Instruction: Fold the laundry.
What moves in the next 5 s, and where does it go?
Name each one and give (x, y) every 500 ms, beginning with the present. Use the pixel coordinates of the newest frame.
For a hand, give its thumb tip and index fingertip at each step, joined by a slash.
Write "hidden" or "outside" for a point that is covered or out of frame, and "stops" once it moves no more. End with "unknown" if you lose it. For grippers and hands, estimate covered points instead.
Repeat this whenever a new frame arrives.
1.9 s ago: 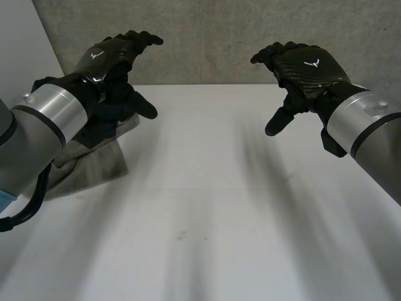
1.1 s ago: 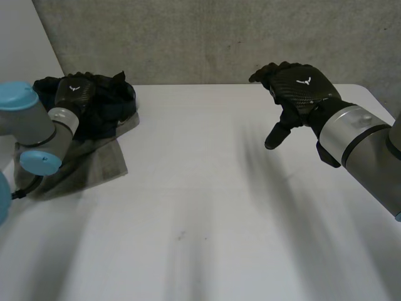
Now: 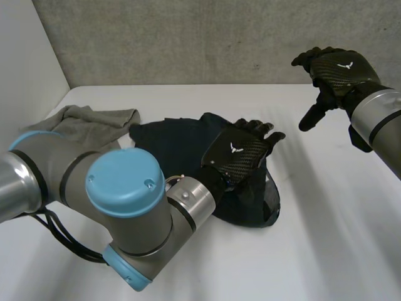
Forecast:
dark navy shorts: (211, 167) (211, 167) (207, 161) (204, 141) (195, 147) (188, 158) (192, 148) (175, 157) (175, 173) (180, 190) (184, 202)
left robot hand: (249, 198)/(283, 135) (150, 158)/(168, 109) (139, 136)/(148, 116) (140, 66)/(147, 48) (140, 60)/(149, 41) (143, 74)/(153, 55) (140, 65)/(148, 44) (136, 55)/(144, 32) (138, 79)/(148, 47) (142, 111)/(155, 68) (137, 130)/(148, 80)
right robot hand: (302, 128)/(293, 64) (272, 190)/(252, 135) (261, 196)/(247, 166) (268, 162)/(258, 144) (261, 162)/(249, 127) (224, 185)/(209, 145) (272, 103)/(262, 88) (273, 151)/(252, 106) (255, 188)/(234, 143) (236, 211)/(218, 178) (229, 222)/(216, 196)

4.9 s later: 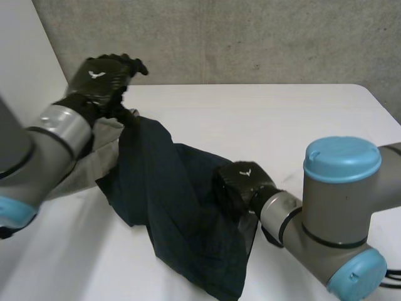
dark navy shorts: (184, 202) (185, 204) (186, 206) (186, 206) (186, 207) (187, 206) (185, 199) (184, 117) (200, 124) (210, 155) (210, 147)
left robot hand: (136, 125)/(147, 73) (140, 149)/(152, 111) (143, 167)/(156, 141) (144, 160)/(158, 135) (146, 163)/(166, 129) (153, 170)/(166, 145) (152, 157)/(165, 136) outside (130, 71)/(136, 56) (142, 102)/(149, 85) (160, 154)/(170, 132)
right robot hand: (228, 214)/(217, 193) (232, 254)/(215, 208) (232, 280)/(213, 223) (233, 242)/(220, 221) (249, 231)/(231, 195) (235, 290)/(211, 231) (227, 245)/(211, 218) outside (285, 87)/(274, 73) (282, 110)/(271, 94) (278, 149)/(264, 130)

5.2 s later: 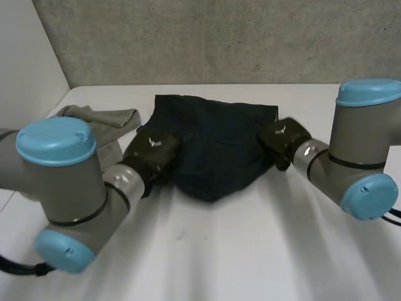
dark navy shorts: (210, 144) (223, 154) (237, 164) (237, 166) (237, 167) (243, 170) (253, 176) (239, 174) (233, 172) (232, 173) (228, 177)
left robot hand: (168, 174)/(179, 150) (178, 154)/(188, 131) (187, 133)/(197, 112) (193, 126)/(207, 82) (186, 144)/(200, 87) (182, 163)/(197, 109) (182, 155)/(195, 88) (195, 133)/(207, 63) (204, 150)/(215, 99) (204, 168)/(215, 134) (200, 183)/(212, 157)
right robot hand: (276, 164)/(262, 144) (291, 160)/(279, 139) (305, 155)/(296, 134) (317, 138)/(312, 92) (314, 195)/(302, 147) (319, 182)/(311, 157) (312, 139)/(301, 117) (280, 143)/(272, 96) (277, 157)/(267, 103) (279, 166)/(265, 118) (258, 177)/(242, 132)

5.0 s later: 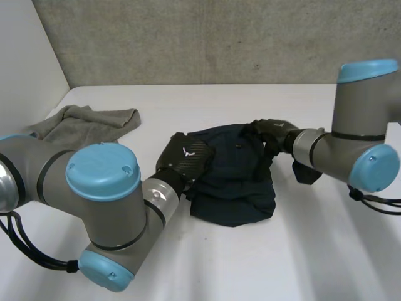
dark navy shorts: (228, 177) (224, 179) (224, 179) (223, 180) (220, 181) (220, 181) (218, 173) (327, 121) (343, 125) (358, 129) (371, 132)
left robot hand: (200, 183)/(212, 157) (200, 143)/(213, 103) (197, 186)/(207, 154) (198, 187)/(209, 156) (203, 156)/(231, 93) (202, 171)/(237, 102) (200, 174)/(234, 105) (201, 174)/(234, 108) (202, 174)/(233, 108) (202, 174)/(233, 108) (189, 173)/(216, 111)
right robot hand: (258, 177)/(242, 132) (255, 184)/(238, 149) (252, 181)/(243, 134) (257, 186)/(243, 147) (278, 190)/(278, 137) (259, 210)/(253, 159) (258, 176)/(252, 145) (360, 116)/(355, 93) outside outside outside

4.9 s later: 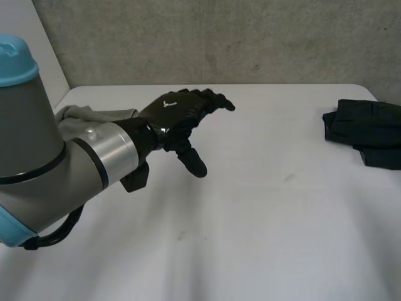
grey towel: (74, 152) (74, 152) (74, 152) (110, 139) (229, 211) (229, 211) (229, 211) (227, 210) (220, 208) (205, 196) (210, 158)
left robot hand: (203, 174)/(233, 108) (131, 169)/(149, 122) (60, 163)/(64, 135) (132, 117)/(137, 96) (230, 182)/(248, 119) (172, 201)/(191, 157) (176, 190)/(187, 170) (180, 185)/(192, 165) (176, 173)/(187, 153) (163, 149)/(171, 132) (138, 119)/(142, 107)
right robot hand: outside outside (262, 234)/(233, 179) (286, 206)/(263, 150) (307, 187)/(288, 132) (310, 217)/(280, 163) (308, 237)/(277, 182) (298, 257)/(271, 198) (282, 258)/(262, 210) (278, 188)/(267, 173) (261, 100)/(248, 88)

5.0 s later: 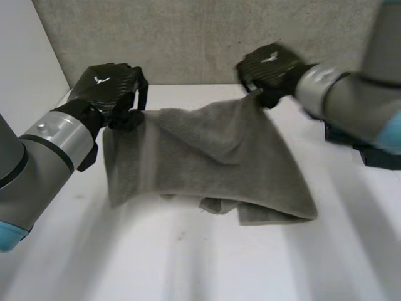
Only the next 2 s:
grey towel: (210, 158) (200, 183) stops
left robot hand: (138, 119)/(142, 107) (130, 151)/(134, 139) (120, 203)/(135, 162) (124, 195)/(136, 170) (127, 189)/(136, 175)
right robot hand: (261, 100)/(248, 88) (266, 156)/(244, 109) (296, 240)/(271, 191) (291, 217)/(275, 188) (288, 203)/(278, 186)

